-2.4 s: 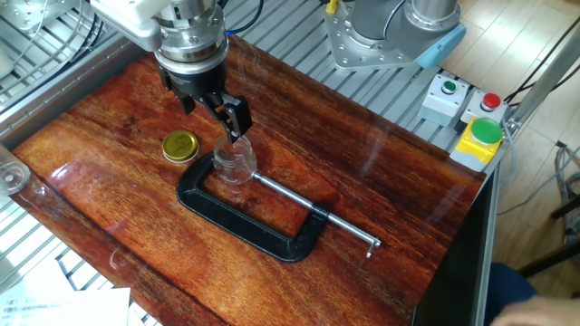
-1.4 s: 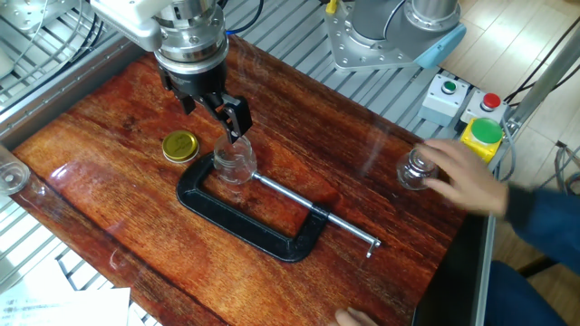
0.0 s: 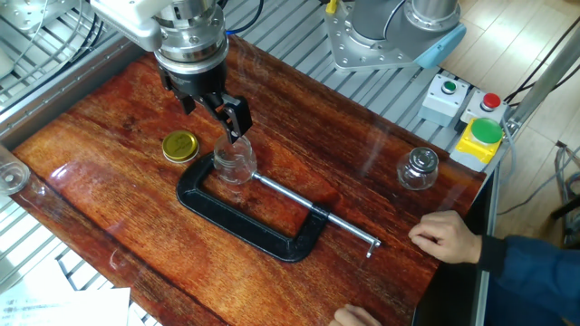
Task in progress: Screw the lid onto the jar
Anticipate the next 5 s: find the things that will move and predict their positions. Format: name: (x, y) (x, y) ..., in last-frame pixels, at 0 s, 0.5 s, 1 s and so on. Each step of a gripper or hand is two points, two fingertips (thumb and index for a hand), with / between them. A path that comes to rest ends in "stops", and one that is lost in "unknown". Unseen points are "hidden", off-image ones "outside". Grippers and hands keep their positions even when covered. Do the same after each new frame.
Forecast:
black two-finger gripper: (229, 139)/(233, 142) (229, 139)/(233, 142) (229, 139)/(233, 142) (234, 127)/(238, 129) (232, 116)/(236, 117) (230, 112)/(234, 113) (223, 114)/(227, 114) (215, 115)/(219, 115) (204, 117)/(210, 117) (175, 122)/(180, 122) (156, 131)/(161, 130)
hand on the right: (413, 238)/(411, 235) (413, 238)/(411, 235) (424, 183)/(422, 143) (429, 185)/(417, 153) outside outside outside outside outside outside outside

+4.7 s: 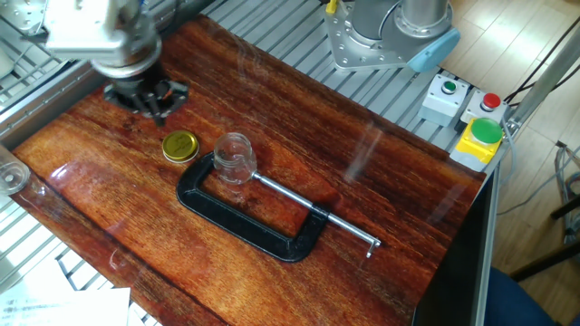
round glass jar with silver lid: hidden hidden (475, 248) (444, 202) (417, 170) (412, 168) stops
black two-finger gripper: (158, 125)/(163, 124) (154, 135)/(159, 134) (149, 129)/(155, 128) (155, 131)/(160, 129) (163, 132)/(168, 130) (162, 130)/(168, 128) (158, 127)/(163, 125) (144, 129)/(149, 127) (135, 130)/(140, 128) stops
hand on the left: outside outside (438, 292)/(419, 301) (371, 305)/(355, 310) (326, 313)/(313, 317) (328, 315)/(315, 319) (330, 316)/(317, 321) (328, 315)/(316, 321) (328, 316)/(316, 321) (332, 319)/(317, 322) (339, 322)/(317, 321)
hand on the right: outside outside (485, 289)/(457, 261) (455, 219)/(426, 182) (455, 177)/(446, 150) outside outside (415, 234)/(408, 231) stops

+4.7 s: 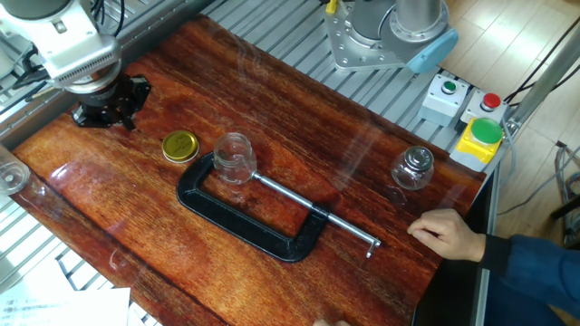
black two-finger gripper: (129, 130)/(134, 128) (132, 133)/(137, 131) (143, 137)/(151, 131) (159, 141)/(172, 131) (167, 146)/(185, 130) (171, 154)/(196, 131) (165, 158)/(194, 133) (167, 159)/(195, 132) (167, 162)/(195, 135) stops
hand on the right: (414, 233)/(409, 230) (415, 233)/(409, 230) (415, 233)/(410, 230) (415, 234)/(410, 231) (423, 250)/(415, 226) (444, 292)/(429, 213) (402, 287)/(388, 224) (405, 281)/(386, 219) (401, 267)/(381, 207) (418, 241)/(385, 217) (576, 291)/(564, 208)

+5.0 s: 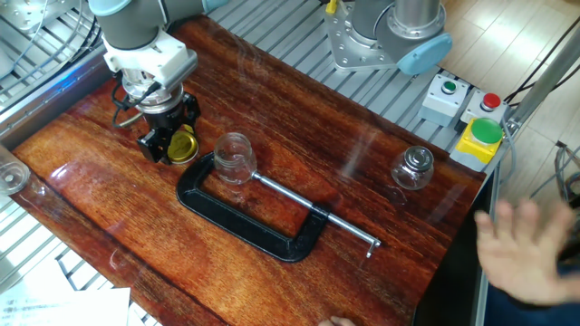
gold metal lid: (180, 147) (181, 146) (181, 143) (176, 134) (180, 129) (196, 125) (218, 133) (219, 139) (210, 140) (216, 142) (233, 142)
black two-finger gripper: (169, 164)/(196, 138) (168, 162)/(195, 136) (168, 158)/(196, 133) (162, 149)/(193, 125) (165, 143)/(198, 121) (179, 138)/(217, 118) (199, 142)/(240, 128) (200, 146)/(240, 135) (190, 146)/(233, 137) (196, 147)/(238, 139) (213, 147)/(255, 140)
hand on the right: (576, 291)/(564, 208) (574, 310)/(566, 238) (553, 306)/(541, 243) (536, 295)/(488, 245) (504, 273)/(452, 238) (442, 230)/(417, 219) (417, 225)/(404, 220) (416, 226)/(405, 223) stops

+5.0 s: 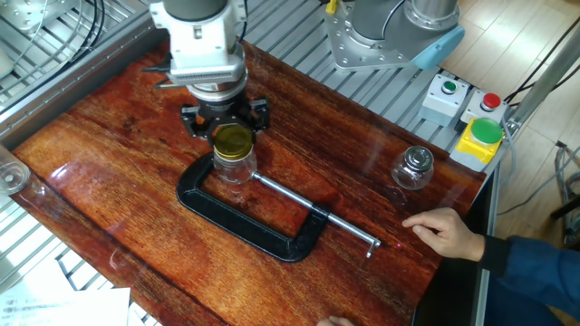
hand on the left: (331, 318)/(319, 322) (331, 318)/(319, 322) (331, 318)/(319, 322) (331, 318)/(319, 322) (331, 318)/(319, 322) (331, 317)/(318, 322) (315, 284)/(285, 290) (282, 246)/(250, 248) (271, 228)/(240, 230) stops
hand on the right: (414, 228)/(403, 224) (415, 228)/(403, 223) (415, 228)/(403, 223) (415, 228)/(403, 223) (414, 228)/(403, 224) (392, 225)/(379, 208) (324, 212)/(311, 189) (305, 206)/(291, 188) stops

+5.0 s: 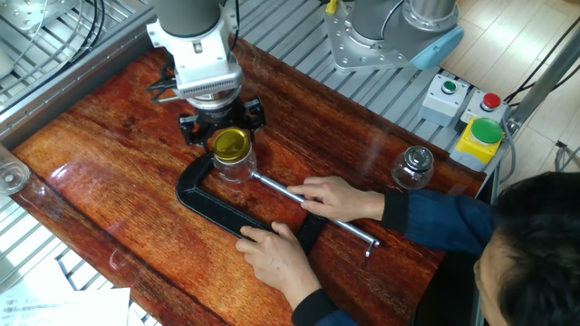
hand on the left: (275, 225)/(243, 229) (275, 225)/(243, 229) (275, 225)/(243, 229) (275, 225)/(243, 229) (275, 225)/(243, 229) (275, 225)/(243, 229) (267, 210)/(233, 211) (257, 190)/(220, 188) (247, 170)/(208, 166) stops
hand on the right: (303, 205)/(288, 189) (303, 205)/(288, 189) (303, 205)/(288, 189) (303, 205)/(287, 189) (303, 205)/(287, 189) (303, 205)/(287, 189) (288, 196)/(276, 180) (271, 184)/(264, 168) (253, 173)/(251, 156) (253, 171)/(250, 153) (252, 169)/(250, 150)

